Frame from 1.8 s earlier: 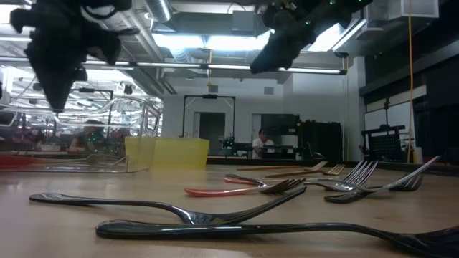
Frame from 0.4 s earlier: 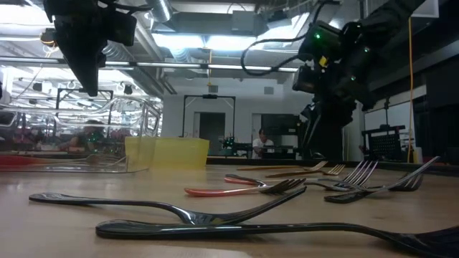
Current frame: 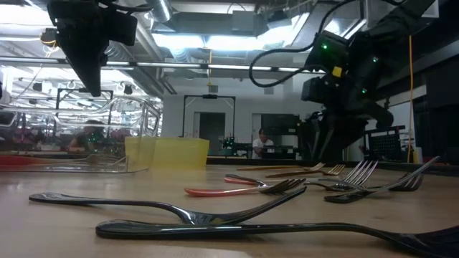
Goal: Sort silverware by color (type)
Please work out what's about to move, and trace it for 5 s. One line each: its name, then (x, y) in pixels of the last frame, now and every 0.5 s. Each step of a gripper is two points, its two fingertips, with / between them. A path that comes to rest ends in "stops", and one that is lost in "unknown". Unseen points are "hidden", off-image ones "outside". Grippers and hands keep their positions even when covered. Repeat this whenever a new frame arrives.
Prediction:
gold fork with wooden handle: (306, 173) (305, 173) (304, 172) (302, 172) (279, 154) (248, 105) (236, 57) (228, 27) (213, 23) (203, 19) (200, 14)
robot's left gripper: (98, 96)/(98, 94) (98, 96)/(98, 94) (100, 96)/(100, 94) (106, 94)/(106, 92) (115, 91)/(115, 88) (137, 82)/(138, 79) (178, 58)/(181, 55) (199, 30)/(203, 26) (203, 20)/(207, 16) (201, 23)/(204, 19) (200, 23)/(204, 19)
robot's right gripper: (319, 163)/(314, 162) (317, 169)/(312, 168) (314, 182)/(309, 180) (308, 180)/(308, 180) (282, 161)/(282, 161) (242, 100)/(242, 101) (240, 61)/(240, 61) (228, 28)/(228, 28) (211, 27)/(211, 27) (202, 16)/(202, 16) (199, 11)/(199, 11)

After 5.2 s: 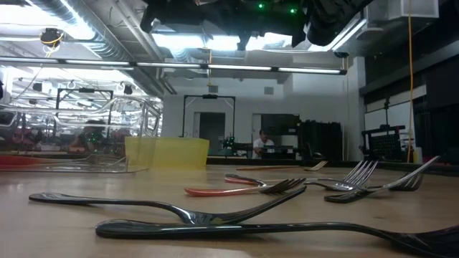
gold fork with wooden handle: (199, 12) (198, 13) (197, 13) (197, 13) (196, 13) (193, 12) (192, 15) (189, 36) (182, 60) (175, 93) (173, 125)
robot's left gripper: (201, 23)/(204, 19) (201, 23)/(204, 19) (199, 31)/(202, 27) (199, 32)/(202, 29) (200, 31)/(202, 30) (200, 31)/(200, 31) (198, 36)/(198, 36) (193, 53)/(193, 53) (177, 79)/(177, 79) (171, 101)/(171, 101) (167, 135)/(167, 135)
robot's right gripper: (198, 8)/(198, 8) (197, 7)/(197, 7) (196, 15)/(196, 15) (194, 12)/(194, 12) (194, 12)/(194, 12) (193, 13)/(193, 13) (191, 12)/(191, 12) (204, 37)/(204, 37) (214, 68)/(214, 68) (214, 70)/(214, 70) (215, 71)/(215, 71)

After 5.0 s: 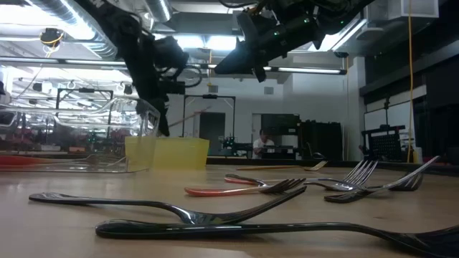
gold fork with wooden handle: (173, 125) (166, 129) (164, 131) (163, 132) (162, 132) (161, 132) (161, 132) (160, 134) (158, 140) (156, 146) (156, 146)
robot's left gripper: (167, 135)/(167, 135) (155, 140)/(155, 141) stops

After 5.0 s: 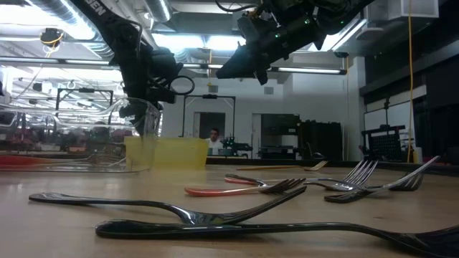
robot's left gripper: (154, 142)/(153, 143) (156, 139)/(154, 141) (161, 121)/(160, 122) (167, 99)/(166, 100) (174, 93)/(173, 92) (175, 85)/(172, 84) (173, 80)/(169, 78) stops
robot's right gripper: (217, 76)/(217, 76) (220, 82)/(220, 82) (236, 103)/(236, 103) (234, 100)/(234, 101) (228, 84)/(228, 91) (248, 88)/(247, 96) (279, 106)/(278, 112) (286, 121)/(287, 127) (285, 121)/(287, 127) (278, 159)/(280, 163) (283, 174)/(285, 177)

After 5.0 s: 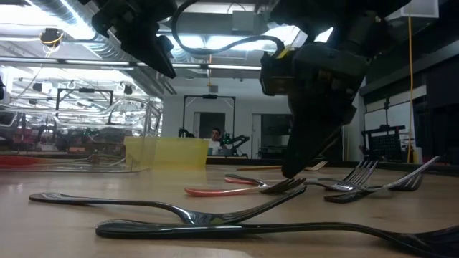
silver fork with red handle: (332, 181) (331, 180) (331, 180) (329, 180) (326, 179) (333, 174) (336, 170) (321, 149) (300, 123) (271, 96) (244, 77)
silver fork with red handle: (245, 189) (245, 189) (245, 189) (246, 189) (247, 189) (251, 188) (255, 188) stops
shiny silver fork: (307, 181) (307, 181) (307, 181) (302, 181) (294, 180) stops
robot's left gripper: (174, 77)/(170, 75) (174, 77)/(171, 75) (174, 77)/(171, 75) (174, 77)/(170, 75) (174, 77)/(170, 75) (175, 76)/(171, 74) (176, 75)/(172, 73) (180, 72)/(177, 70) (186, 67)/(182, 65) (194, 59)/(192, 55) (194, 58)/(196, 51)
robot's right gripper: (283, 174)/(285, 177) (286, 194)/(288, 196) (287, 196)/(289, 198) (289, 198)/(289, 198) (288, 187)/(288, 187) (295, 179)/(295, 179) (304, 178)/(304, 178) (311, 152)/(311, 152) (293, 122)/(293, 122) (256, 95)/(256, 95) (233, 74)/(233, 74)

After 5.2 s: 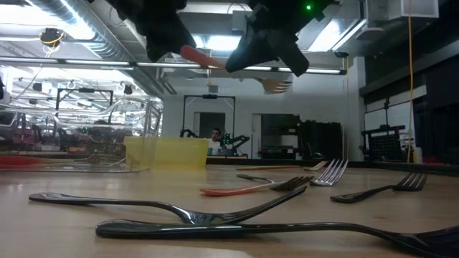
silver fork with red handle: (236, 72) (224, 79) (221, 78) (218, 77) (215, 73) (215, 73) (215, 74) (194, 70) (146, 58) (106, 79) (92, 109)
robot's left gripper: (195, 54)/(195, 48) (194, 41)/(191, 35) (189, 47)/(187, 42) (184, 52)/(181, 47) (182, 54)/(180, 49) (181, 52)/(181, 51) (182, 52)/(182, 52) (174, 41)/(174, 41) (120, 31)/(120, 30) (79, 48)/(79, 48) (68, 91)/(68, 91)
robot's right gripper: (227, 69)/(227, 69) (212, 75)/(212, 75) (207, 70)/(207, 70) (205, 67)/(205, 67) (203, 63)/(203, 63) (203, 64)/(203, 64) (204, 65)/(204, 65) (209, 64)/(211, 65) (229, 45)/(230, 48) (233, 50)/(233, 52) (233, 50)/(233, 52)

